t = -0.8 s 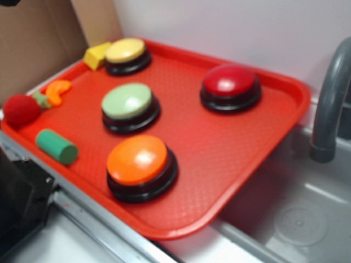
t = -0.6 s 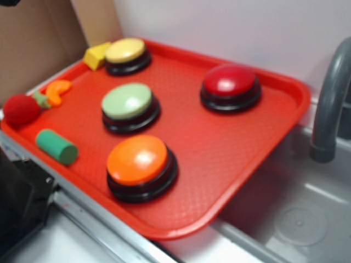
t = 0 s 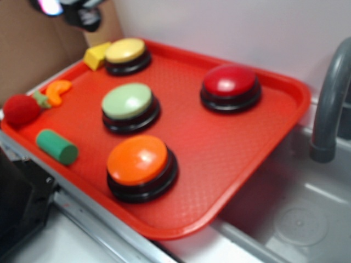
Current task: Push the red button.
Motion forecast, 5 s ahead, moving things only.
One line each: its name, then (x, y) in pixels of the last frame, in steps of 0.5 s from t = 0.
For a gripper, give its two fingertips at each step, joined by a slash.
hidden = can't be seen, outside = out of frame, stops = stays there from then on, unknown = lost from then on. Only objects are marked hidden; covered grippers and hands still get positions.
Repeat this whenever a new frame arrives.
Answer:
black robot gripper: (48, 13)/(81, 26) (147, 37)/(184, 50) (183, 52)/(220, 66) (197, 69)/(233, 85) (198, 75)/(233, 92) (187, 62)/(223, 80) (172, 47)/(209, 64) (161, 40)/(201, 58) (148, 31)/(189, 47) (131, 28)/(172, 42) (121, 26)/(161, 38)

